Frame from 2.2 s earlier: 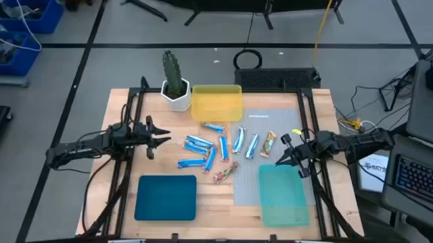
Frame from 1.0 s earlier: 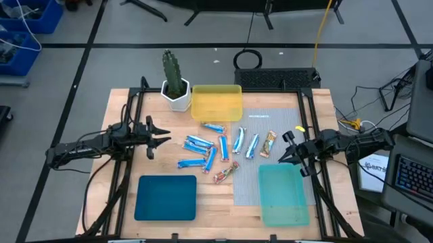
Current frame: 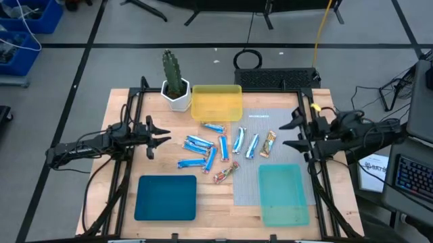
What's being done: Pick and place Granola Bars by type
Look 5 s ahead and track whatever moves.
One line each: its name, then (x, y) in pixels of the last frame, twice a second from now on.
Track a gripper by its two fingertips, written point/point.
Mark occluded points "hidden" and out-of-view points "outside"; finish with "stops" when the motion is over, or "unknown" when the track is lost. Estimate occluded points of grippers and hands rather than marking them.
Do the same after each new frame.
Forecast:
robot's right gripper: (282, 141)/(279, 128) (277, 126)/(275, 110) (263, 116)/(262, 103) (268, 132)/(261, 123) (269, 141)/(261, 134) (271, 145)/(263, 138) (273, 146)/(264, 140) (272, 147)/(266, 143) (268, 136)/(268, 136) (278, 122)/(278, 122) (273, 129)/(273, 129)

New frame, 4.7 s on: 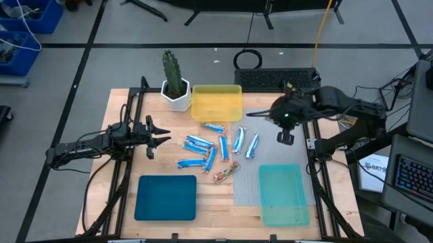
gold-wrapped granola bar: hidden (276, 136) (274, 145) (271, 155) hidden hidden hidden hidden hidden hidden hidden
robot's right gripper: (276, 123)/(276, 123) (272, 133)/(272, 133) (268, 152)/(268, 152) (274, 164)/(274, 164) (282, 165)/(282, 165) (282, 167)/(282, 167) (279, 169)/(279, 169) (277, 172)/(277, 172) (275, 175)/(275, 175) (278, 176)/(278, 176) (279, 178)/(279, 178)

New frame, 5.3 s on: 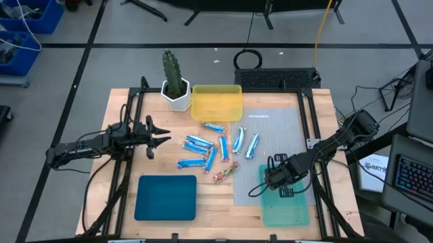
robot's right gripper: (279, 179)/(279, 177) (280, 183)/(279, 176) (281, 189)/(280, 181) (286, 185)/(284, 176) (286, 178)/(284, 169) (284, 172)/(281, 163) (283, 160)/(281, 151) (273, 155)/(270, 147) (265, 143)/(260, 136) (250, 134)/(245, 128) (245, 134)/(240, 129)

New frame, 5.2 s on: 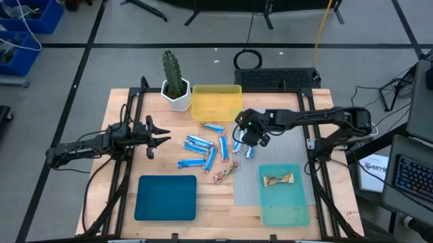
blue and white granola bar: (239, 140) (239, 140) (240, 140) (240, 140) (239, 140) (239, 138) (243, 129) (253, 113) (265, 96) (272, 116) (274, 139)
robot's right gripper: (244, 135)/(239, 129) (241, 137)/(235, 132) (242, 140)/(234, 134) (242, 141)/(236, 136) (240, 139)/(238, 138) (239, 138)/(239, 138) (240, 128)/(240, 128) (250, 110)/(250, 110) (266, 93)/(266, 93) (274, 109)/(274, 109) (275, 136)/(275, 136)

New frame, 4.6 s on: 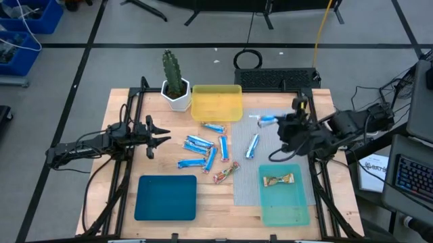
blue and white granola bar: (273, 120) (274, 144) (274, 167) (275, 183) (277, 189) stops
robot's right gripper: (274, 117)/(274, 117) (275, 142)/(275, 142) (277, 165)/(277, 165) (280, 181)/(280, 180) (283, 189)/(283, 189) (282, 188)/(282, 188) (282, 188)/(282, 188) (280, 190)/(280, 186) (280, 193)/(280, 182) (279, 188)/(278, 176) (274, 175)/(273, 163)

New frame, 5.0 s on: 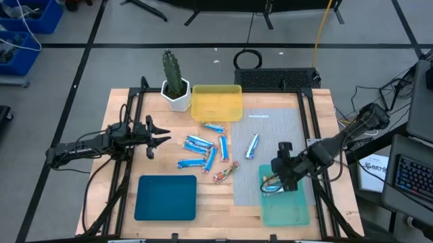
robot's right gripper: (274, 175)/(273, 163) (263, 159)/(263, 146) (252, 148)/(255, 135) (234, 137)/(238, 125) (211, 126)/(215, 115) (209, 128)/(212, 117) (209, 133)/(212, 122) (216, 135)/(219, 126) (213, 133)/(216, 124) (215, 133)/(218, 125) (217, 131)/(218, 127)

